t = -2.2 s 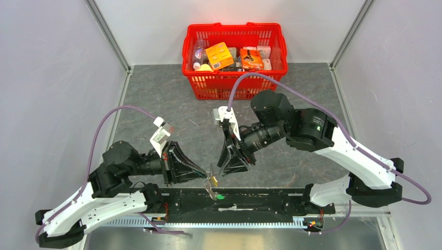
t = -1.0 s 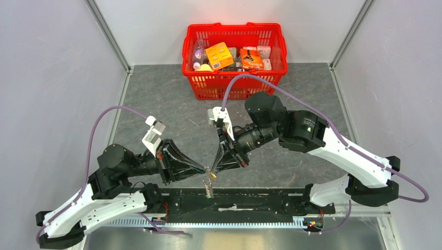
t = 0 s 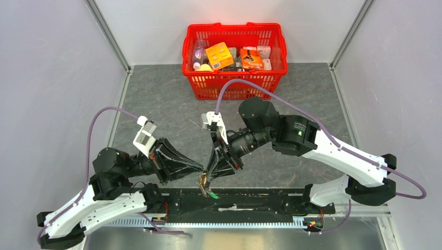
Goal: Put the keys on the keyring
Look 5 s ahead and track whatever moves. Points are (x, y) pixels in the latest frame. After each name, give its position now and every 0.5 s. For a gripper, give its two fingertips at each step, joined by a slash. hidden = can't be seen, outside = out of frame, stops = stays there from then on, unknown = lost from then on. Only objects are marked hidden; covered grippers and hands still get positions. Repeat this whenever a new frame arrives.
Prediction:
metal keyring with tagged keys: (205, 182) (205, 181) (205, 179) (205, 178) (204, 176) (210, 179) (219, 186) (217, 186) (214, 185) stops
robot's left gripper: (205, 166)/(205, 166) (202, 165)/(202, 165) (203, 159)/(203, 159) (204, 158)/(204, 158) (204, 158)/(204, 158) (204, 162)/(203, 166) (208, 168)/(207, 175) (214, 170)/(213, 177) (215, 172)/(214, 176) stops
robot's right gripper: (207, 179)/(206, 173) (211, 174)/(210, 166) (205, 171)/(204, 164) (203, 168)/(202, 163) (202, 165)/(202, 164) (208, 168)/(208, 168) (216, 181)/(216, 181) (217, 183)/(217, 183) (212, 181)/(212, 181) stops

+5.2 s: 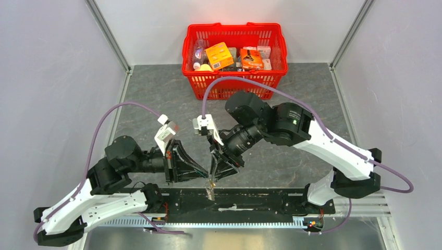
metal keyring with tagged keys: (211, 183) (209, 183) (206, 180) (202, 178) (198, 170) (180, 163) (176, 165) (176, 167) (173, 164) stops
robot's left gripper: (210, 173)/(210, 173) (205, 171)/(205, 171) (204, 167)/(204, 167) (200, 164)/(200, 164) (187, 159)/(187, 159) (169, 153)/(169, 153) (165, 152)/(165, 152) (167, 151)/(167, 151) stops
robot's right gripper: (212, 181)/(211, 174) (214, 175)/(213, 168) (207, 171)/(207, 165) (209, 172)/(208, 165) (206, 157)/(207, 149) (193, 153)/(193, 145) (186, 157)/(184, 150) (181, 155)/(179, 148) (175, 152)/(174, 146) (173, 151)/(173, 151) (174, 155)/(174, 155)

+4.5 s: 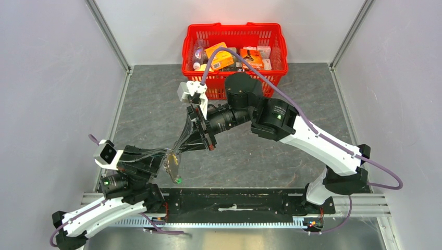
metal keyring with tagged keys: (173, 165) (175, 163) (175, 164) (174, 164) (175, 164) (175, 164) (176, 165) (179, 166) (191, 172) (204, 179) (214, 184)
robot's left gripper: (166, 150)/(166, 150) (167, 148)/(167, 148) (167, 148)/(167, 148) (168, 148)/(168, 148) (168, 148)/(168, 148) (167, 148)/(167, 148) (167, 148)/(167, 148) (170, 153)/(169, 154) (170, 163)/(169, 165) (210, 175)/(210, 176) (211, 175)/(210, 179)
robot's right gripper: (173, 151)/(173, 151) (174, 154)/(174, 154) (174, 157)/(172, 150) (176, 155)/(175, 148) (175, 155)/(174, 149) (173, 154)/(172, 150) (172, 151)/(172, 151) (178, 154)/(178, 154) (215, 171)/(215, 171) (226, 180)/(226, 180) (216, 177)/(216, 177)

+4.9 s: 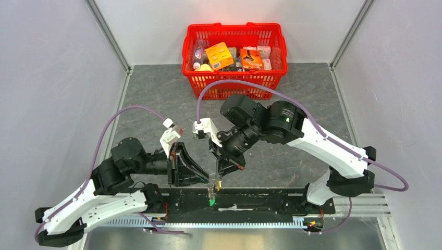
metal keyring with tagged keys: (214, 184) (211, 185) (209, 186) (202, 185) (196, 185) (193, 182) (192, 180) (190, 177) (192, 177) (189, 177) (183, 176)
robot's left gripper: (211, 175)/(210, 179) (211, 174)/(210, 179) (211, 176)/(211, 178) (211, 177)/(211, 177) (196, 174)/(196, 174) (190, 170)/(190, 170) (189, 163)/(189, 163) (186, 163)/(186, 163) stops
robot's right gripper: (216, 177)/(216, 177) (213, 179)/(213, 179) (211, 179)/(211, 179) (211, 180)/(210, 179) (210, 178)/(209, 165) (198, 171)/(196, 161) (195, 172)/(194, 165) (193, 171)/(192, 166) (191, 169)/(191, 165) (190, 168)/(190, 168) (186, 171)/(186, 171)

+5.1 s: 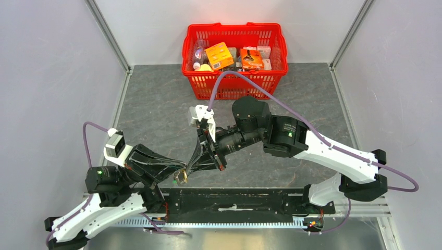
metal keyring with tagged keys: (182, 175) (187, 183) (200, 168) (211, 149) (211, 140) (216, 137) (218, 138) (224, 135) (230, 132) (235, 131) (232, 136)
robot's left gripper: (185, 163)/(185, 163) (184, 165)/(184, 165) (196, 151)/(196, 151) (210, 131)/(210, 131) (209, 122)/(209, 122) (211, 121)/(211, 121) (211, 122)/(211, 122) (211, 122)/(211, 122) (206, 128)/(211, 128) (180, 136)/(185, 138) (177, 143)/(182, 145)
robot's right gripper: (185, 171)/(185, 171) (197, 174)/(196, 158) (226, 171)/(228, 148) (219, 163)/(228, 146) (212, 157)/(224, 140) (204, 147)/(218, 132) (205, 137)/(216, 128) (211, 135)/(213, 133) (222, 131)/(224, 130) (232, 130)/(234, 130) (234, 142)/(235, 143)

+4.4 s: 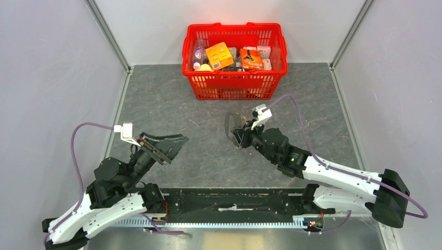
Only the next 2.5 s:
metal keyring with tagged keys: (235, 130) (232, 135) (229, 141) (227, 144) stops
robot's left gripper: (184, 134)/(189, 136) (178, 142)/(183, 144) (176, 144)/(181, 146) (176, 144)/(181, 146) (169, 141)/(177, 142) (169, 139)/(179, 140)
robot's right gripper: (232, 128)/(234, 127) (234, 140)/(236, 140) (227, 140)/(231, 144) (228, 139)/(240, 148) (254, 132)/(271, 136) (279, 133)/(298, 137)

